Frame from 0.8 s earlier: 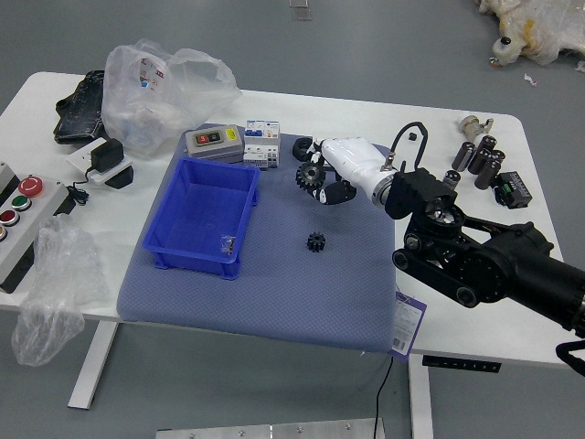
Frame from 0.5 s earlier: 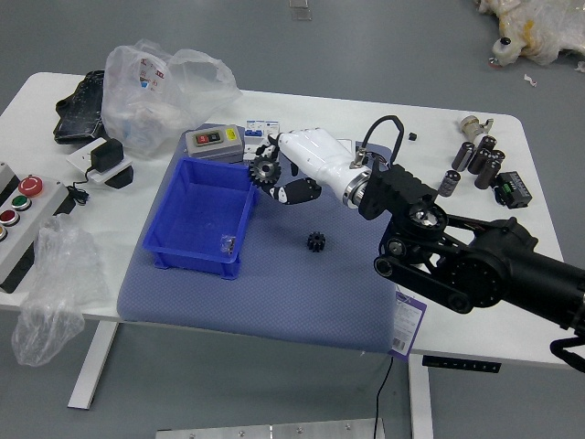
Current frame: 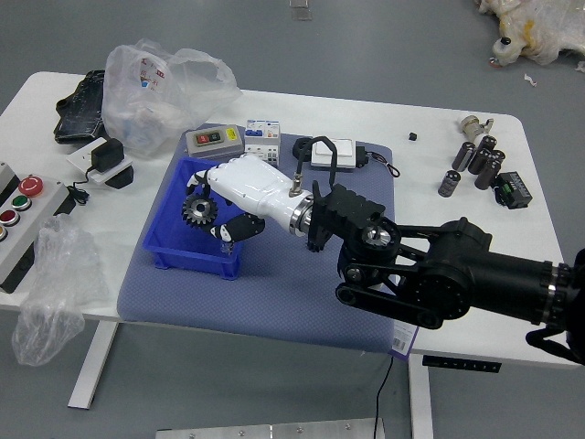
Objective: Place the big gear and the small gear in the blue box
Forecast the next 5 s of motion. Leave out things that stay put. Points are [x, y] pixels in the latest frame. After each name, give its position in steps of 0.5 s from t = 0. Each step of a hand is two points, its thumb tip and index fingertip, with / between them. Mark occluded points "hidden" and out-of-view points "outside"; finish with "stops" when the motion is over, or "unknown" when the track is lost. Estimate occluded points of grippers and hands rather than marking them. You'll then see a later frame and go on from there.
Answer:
big black gear: [199, 210] [211, 205] [222, 205] [231, 206] stops
small black gear: [316, 242] [316, 242] [316, 242] [316, 242] [316, 242] [316, 242] [316, 244] [316, 240] [258, 211] [220, 190] [218, 213]
right robot hand: [207, 228]/[189, 190] [218, 221]/[202, 185] [225, 198]/[209, 156] [243, 185]/[229, 137] [296, 210]/[291, 164] [308, 246]/[302, 209] [310, 252]/[305, 225] [312, 244]/[310, 229] [255, 217]/[250, 198] [218, 198]/[210, 176] [215, 189]/[203, 149]

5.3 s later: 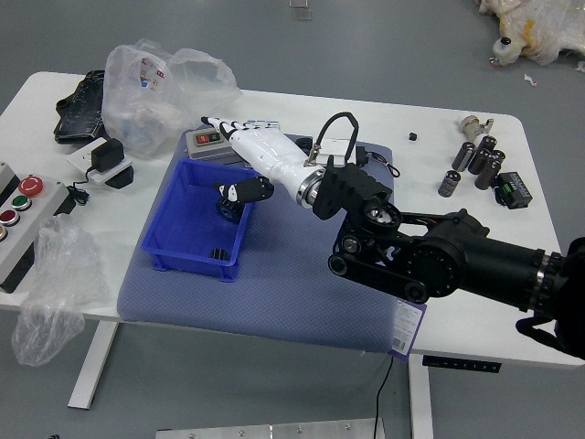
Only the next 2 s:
right robot hand: [216, 186]/[203, 120] [252, 155]/[253, 96] [327, 119]/[341, 67] [391, 128]/[410, 92] [409, 149]/[425, 139]

